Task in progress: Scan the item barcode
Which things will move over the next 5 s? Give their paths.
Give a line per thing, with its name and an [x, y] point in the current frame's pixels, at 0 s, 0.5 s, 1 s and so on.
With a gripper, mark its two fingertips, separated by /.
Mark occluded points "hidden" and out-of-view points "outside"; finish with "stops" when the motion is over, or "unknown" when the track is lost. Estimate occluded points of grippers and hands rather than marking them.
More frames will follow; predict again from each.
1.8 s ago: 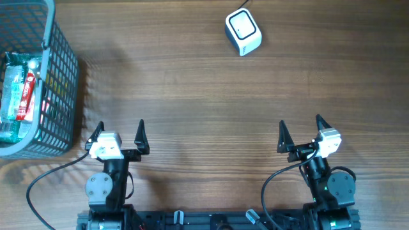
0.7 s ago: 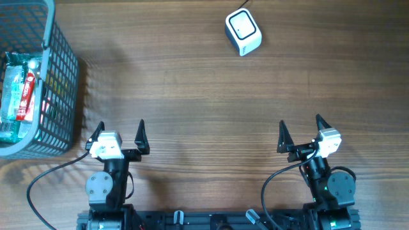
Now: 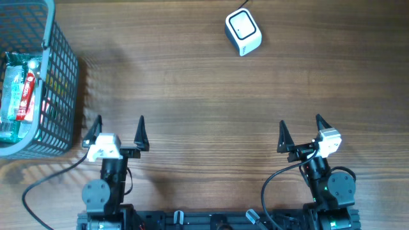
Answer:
yellow bottle with silver cap: [46, 76] [46, 76] [46, 76] [46, 76] [46, 76] [40, 70] [17, 38] [47, 18] [181, 57] [232, 88] [258, 95]
robot's left gripper: [104, 117]/[139, 117] [50, 71]/[106, 77] outside outside/[9, 35] [25, 71]/[48, 63] [39, 72]/[47, 69] outside [26, 5]/[37, 3] [183, 43]/[191, 45] [229, 72]/[236, 73] [254, 80]/[261, 80]

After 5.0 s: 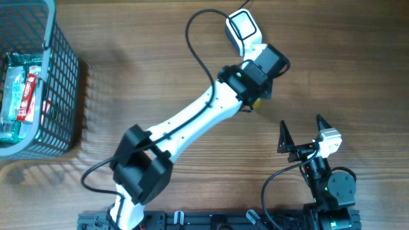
yellow bottle with silver cap: [258, 95] hidden hidden hidden hidden [268, 106] stops
robot's left gripper: [254, 80]/[261, 80] [264, 92]/[271, 93] [267, 94]/[274, 96] [258, 94]/[287, 99] [259, 84]/[294, 91] [258, 72]/[292, 85] [158, 13]/[200, 14] outside/[25, 18] outside/[8, 44] outside/[21, 61] [18, 111]/[41, 85]

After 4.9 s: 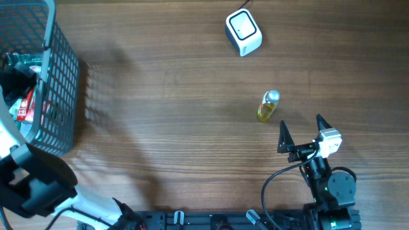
green jar topped with pink pack: [42, 110] [44, 109] [45, 107] [46, 106] [46, 105] [46, 105] [46, 105] [34, 97] [64, 69] [107, 43] [219, 84]
robot's left gripper: [14, 110]/[37, 83] [34, 119]/[56, 94] [40, 118]/[58, 96] [35, 111]/[52, 89] [38, 111]/[56, 88] [41, 111]/[59, 89] [46, 110]/[61, 93] [39, 105]/[49, 94] outside [96, 38]/[114, 31] [218, 80]/[234, 81]

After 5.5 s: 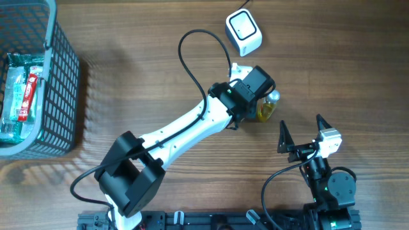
robot's left gripper: [233, 100]/[248, 102] [232, 108]/[246, 110] [230, 110]/[247, 112] [222, 111]/[252, 114] [217, 94]/[249, 95] outside outside outside outside/[5, 76] outside/[28, 93] [12, 105]/[45, 101]

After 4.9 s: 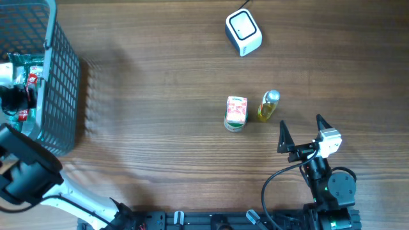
green and white flat packet: [23, 98] [23, 98] [23, 98] [23, 98] [41, 65] [73, 49] [159, 94] [176, 107] [178, 109] stops
red Nescafe stick sachet: [27, 97] [27, 97] [26, 97] [23, 97] [34, 67] [62, 50] [155, 90] [181, 103] [184, 106] [186, 108] [187, 109]
robot's left gripper: [5, 105]/[39, 99] [16, 104]/[47, 103] [13, 104]/[44, 102] [29, 101]/[30, 101] outside [89, 41]/[90, 40] [171, 96]/[172, 96] [177, 110]/[185, 109] [169, 112]/[198, 110] [180, 107]/[198, 108] [189, 95]/[191, 96]

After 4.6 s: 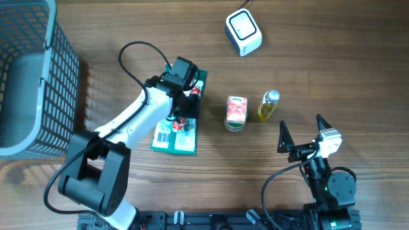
red Nescafe stick sachet: [187, 109] [187, 109] [192, 110] [210, 116] stops
robot's left gripper: [180, 110]/[196, 111] [189, 94]/[189, 94] [195, 109]/[195, 109] [186, 101]/[186, 101] [182, 103]/[182, 103] [180, 110]/[181, 110] [182, 111]/[183, 111] [181, 116]/[186, 116] [178, 118]/[194, 118] [178, 111]/[181, 111] [175, 116]/[181, 116]

